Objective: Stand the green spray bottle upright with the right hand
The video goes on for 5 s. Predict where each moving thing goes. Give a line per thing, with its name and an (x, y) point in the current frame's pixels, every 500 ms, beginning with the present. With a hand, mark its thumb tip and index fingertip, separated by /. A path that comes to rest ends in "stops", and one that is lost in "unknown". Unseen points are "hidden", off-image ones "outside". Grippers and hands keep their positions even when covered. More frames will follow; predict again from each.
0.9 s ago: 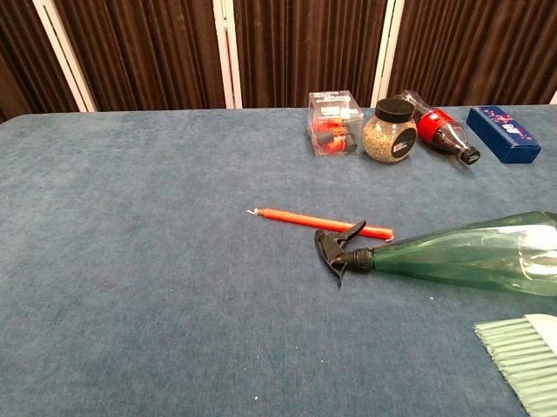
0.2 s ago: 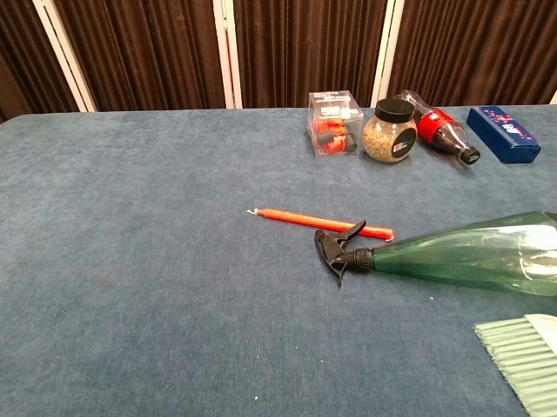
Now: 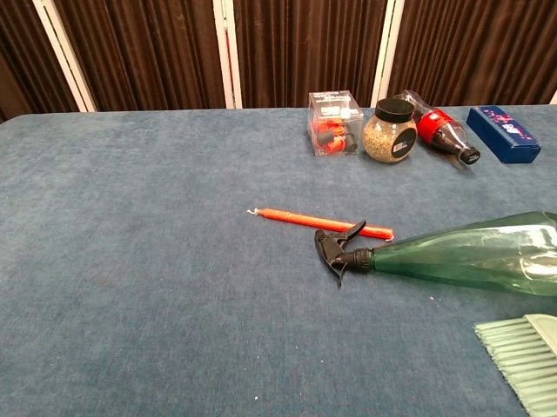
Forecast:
green spray bottle: (466, 255) (466, 255) (466, 255) (472, 252) (466, 219) (456, 136) (485, 80) (488, 83) (472, 131) (446, 169) (443, 178)
right robot hand: outside (479, 322)/(430, 218) (448, 301)/(405, 215) (458, 285)/(426, 217) (451, 248)/(429, 182) (451, 175)/(446, 99) (464, 75)/(480, 20) (491, 59)/(512, 4) (465, 142)/(498, 63) (432, 199)/(452, 125) (430, 202)/(447, 139)

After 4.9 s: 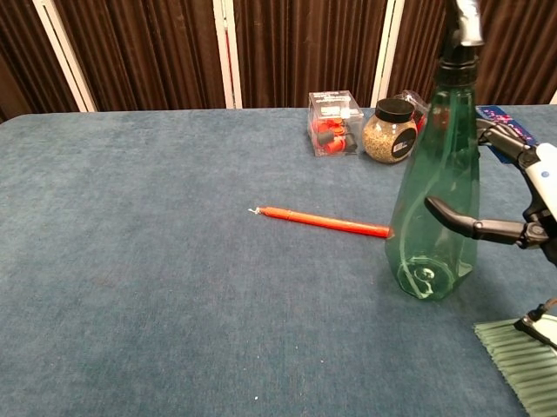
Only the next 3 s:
green spray bottle: (440, 178) (453, 177) (451, 170) (460, 171) stops
right robot hand: (427, 202)/(444, 139) (442, 206)/(461, 139) (440, 209)/(466, 126) (474, 184)/(498, 106) outside outside outside

